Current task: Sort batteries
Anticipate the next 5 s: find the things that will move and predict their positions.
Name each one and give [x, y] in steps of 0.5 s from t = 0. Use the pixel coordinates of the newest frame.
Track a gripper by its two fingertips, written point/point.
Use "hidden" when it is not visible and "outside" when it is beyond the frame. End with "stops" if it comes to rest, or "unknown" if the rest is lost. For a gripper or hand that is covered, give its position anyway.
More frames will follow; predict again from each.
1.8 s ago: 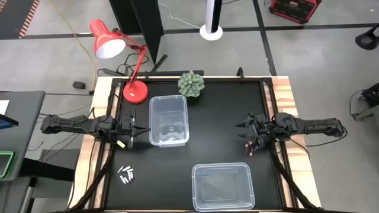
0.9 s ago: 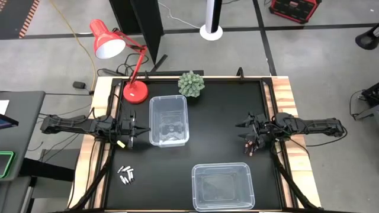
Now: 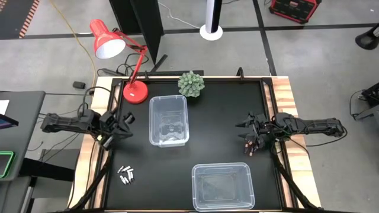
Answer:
white battery: [129, 176] [129, 176] [129, 176] [129, 176] hidden hidden hidden [138, 175] [144, 175] [151, 175] [158, 175]
white battery: [132, 176] [132, 176] [132, 176] [132, 176] hidden hidden hidden [143, 174] [152, 174] [160, 173] [166, 172]
robot's left gripper: [133, 135]/[133, 135] [132, 139]/[131, 140] [158, 147]/[157, 148] [142, 151]/[141, 156] [127, 169]/[128, 173] [123, 172]/[124, 176] [125, 167]/[127, 172] [128, 165]/[130, 169] [130, 164]/[130, 166] [124, 162]/[125, 163] [147, 159]/[147, 161]
robot's right gripper: [239, 136]/[236, 126] [240, 133]/[237, 122] [254, 120]/[249, 109] stops

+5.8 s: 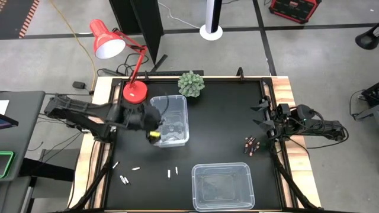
white battery: hidden [169, 128] [172, 128] [176, 131] [179, 133] stops
white battery: [169, 174] [175, 174] [182, 173] [188, 173] [193, 172] [195, 172] hidden hidden hidden hidden hidden
white battery: [176, 170] [181, 170] [186, 169] [190, 168] [195, 167] [200, 167] stops
robot's left gripper: [162, 122]/[163, 123] [162, 116]/[165, 122] [177, 154]/[175, 162] [185, 169]/[183, 177] [189, 167]/[186, 174] [160, 165]/[160, 172] [137, 168]/[137, 175] [135, 167]/[136, 173] [136, 170]/[136, 171] [140, 172]/[140, 172] [153, 182]/[153, 183]

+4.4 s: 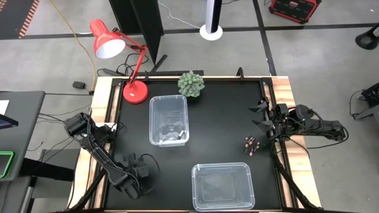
white battery: [198, 167] [199, 167] [201, 167] [207, 165] [213, 163] [219, 162] [224, 160] [227, 159] stops
robot's left gripper: [137, 170]/[137, 171] [150, 179]/[150, 180] [160, 177]/[160, 177] [140, 166]/[140, 166] [124, 164]/[127, 170] [115, 162]/[120, 166] [114, 162]/[119, 166] [115, 164]/[119, 167] [118, 166]/[118, 167] [120, 166]/[120, 167] [129, 164]/[129, 165]

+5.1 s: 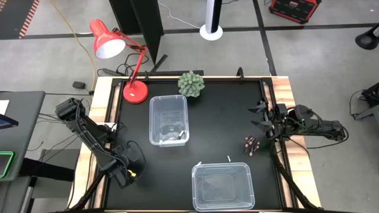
robot's left gripper: [130, 164]/[130, 164] [134, 170]/[134, 171] [135, 179]/[138, 186] [132, 178]/[135, 184] [130, 175]/[132, 179] [130, 174]/[131, 176] [131, 174]/[131, 175] [132, 174]/[132, 175] [136, 169]/[136, 169] [142, 165]/[142, 166] [151, 156]/[151, 157]

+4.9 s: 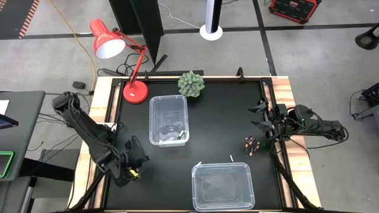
clear plastic bin: [169, 121] [169, 121] [169, 121] [169, 121] [171, 135] [175, 148] [182, 147] stops
white battery: hidden hidden hidden [164, 135] [164, 145] [165, 154] stops
white battery: [182, 134] [182, 134] [182, 134] [182, 134] [175, 150] [169, 165] [172, 162] [178, 161] [184, 160] [188, 158] [192, 157]
robot's left gripper: [149, 158]/[149, 159] [163, 145]/[163, 146] [164, 128]/[165, 129] [161, 130]/[163, 137] [143, 164]/[142, 170] [151, 149]/[152, 154] [151, 147]/[152, 153] [134, 171]/[134, 177] [127, 183]/[127, 189] [121, 180]/[120, 186] [122, 176]/[121, 182]

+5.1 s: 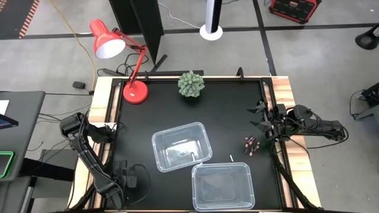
clear plastic bin: [182, 147] [182, 147] [182, 147] [182, 147] [182, 147] [182, 147] [185, 145] [189, 143] [192, 142] stops
robot's left gripper: [122, 176]/[121, 182] [122, 178]/[121, 184] [121, 176]/[120, 182] [122, 179]/[122, 184] [123, 181]/[123, 183] [129, 184]/[129, 185] [151, 168]/[151, 170] [168, 148]/[168, 150] [174, 140]/[174, 143] [159, 135]/[161, 143] [156, 132]/[157, 139]

